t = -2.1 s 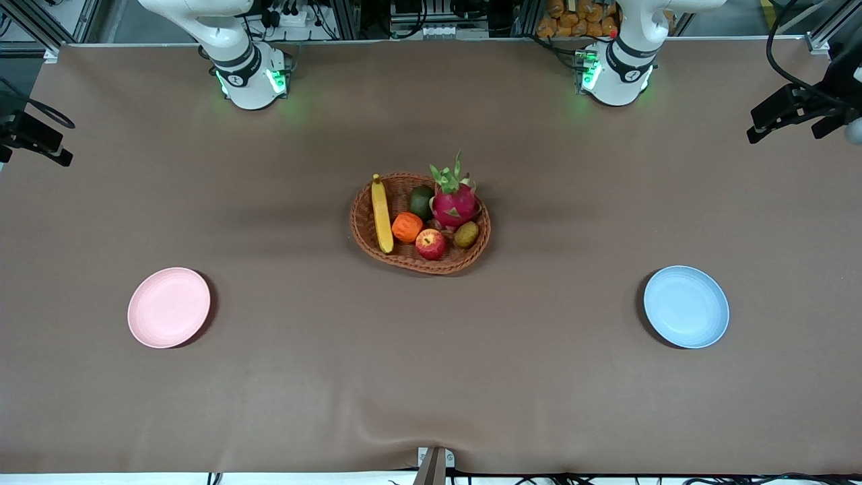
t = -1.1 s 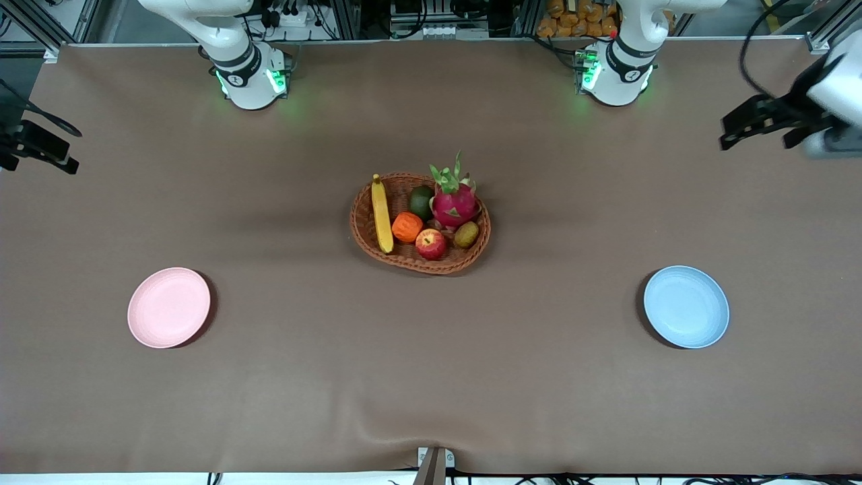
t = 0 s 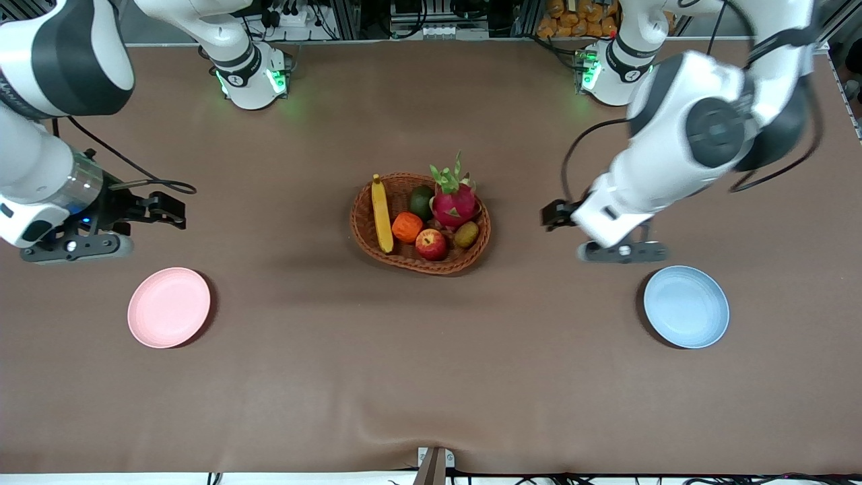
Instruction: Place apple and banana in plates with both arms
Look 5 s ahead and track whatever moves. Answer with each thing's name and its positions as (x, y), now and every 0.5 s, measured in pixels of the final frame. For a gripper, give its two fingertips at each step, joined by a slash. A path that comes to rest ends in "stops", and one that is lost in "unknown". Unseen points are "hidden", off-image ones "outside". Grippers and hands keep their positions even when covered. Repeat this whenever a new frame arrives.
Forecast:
robot's left gripper: (551, 227)/(597, 227) (508, 242)/(551, 241) (480, 248)/(522, 247) (447, 246)/(487, 243) (444, 246)/(484, 244) (441, 249)/(482, 246) (441, 250)/(481, 247) (442, 250)/(483, 248) (434, 242)/(475, 241) (417, 242)/(456, 242) (411, 238)/(448, 236)
robot's right gripper: (132, 231)/(183, 224) (171, 245)/(219, 236) (216, 235)/(258, 226) (248, 221)/(282, 206) (273, 222)/(306, 204) (280, 214)/(313, 197) (295, 208)/(328, 193) (218, 240)/(256, 230) (177, 255)/(221, 247) (115, 215)/(166, 212) (31, 186)/(85, 189)

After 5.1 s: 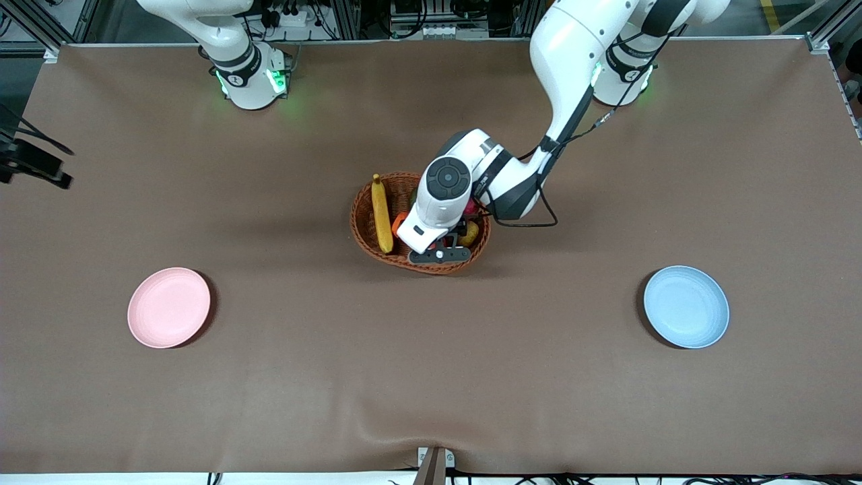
red apple: hidden hidden hidden hidden (497, 245) (615, 256) (695, 267) (732, 270) (746, 274) (728, 291) (701, 307)
robot's left gripper: (411, 238)/(447, 236) (412, 244)/(446, 240) (416, 245)/(443, 241) (417, 249)/(445, 245) (481, 246)/(515, 237) (621, 258)/(655, 245) (676, 270)/(712, 261) (720, 271)/(756, 265) (734, 277)/(768, 272) (718, 294)/(748, 290) (690, 312)/(716, 306)
robot's right gripper: (14, 179)/(68, 184) (5, 171)/(56, 178) (25, 182)/(75, 187) (48, 196)/(98, 199) (86, 216)/(135, 216) (152, 242)/(198, 239) (198, 237)/(237, 233) (265, 232)/(303, 222) (316, 226)/(352, 215) (352, 206)/(388, 198) (358, 208)/(393, 200)

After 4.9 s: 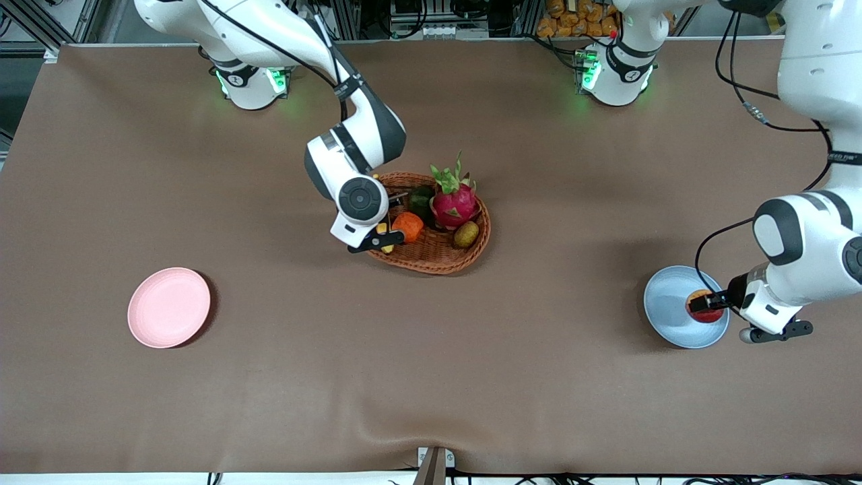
yellow banana: (381, 214) (381, 214) (381, 214) (380, 215) (367, 220) (325, 234) (236, 252) (161, 271) (156, 292) (156, 302) (157, 304)
robot's left gripper: (694, 309)/(721, 303) (685, 312)/(710, 306) (686, 313)/(719, 305) (720, 296)/(758, 289) (749, 256)/(795, 250) (766, 207)/(820, 200) (775, 193)/(831, 186) (768, 161)/(828, 156) (765, 154)/(824, 149) stops
robot's right gripper: (354, 210)/(389, 202) (361, 205)/(395, 198) (366, 203)/(399, 197) (375, 203)/(389, 201) (365, 203)/(381, 202) (331, 214)/(348, 214) (242, 235)/(259, 237) (157, 254)/(176, 255) (152, 276)/(170, 277) (152, 284)/(170, 284) (142, 284)/(179, 285)

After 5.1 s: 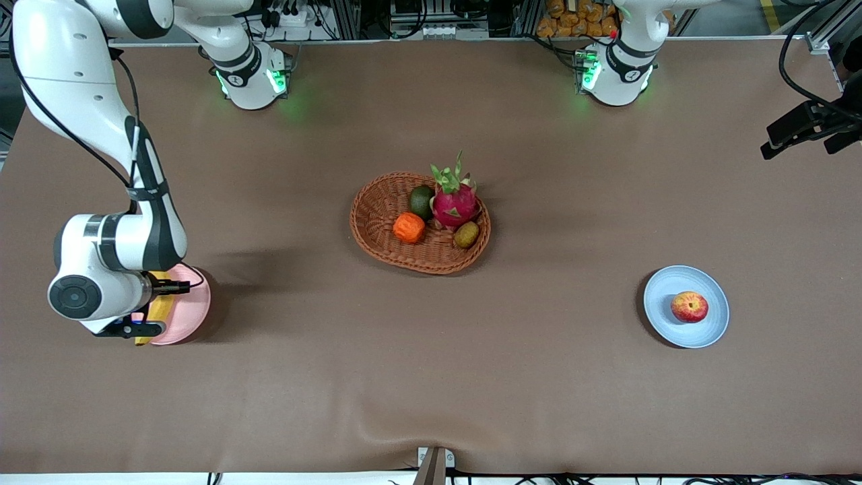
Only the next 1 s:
robot's right gripper: (138, 285)/(179, 286) (109, 280)/(155, 283) (76, 230)/(126, 234)

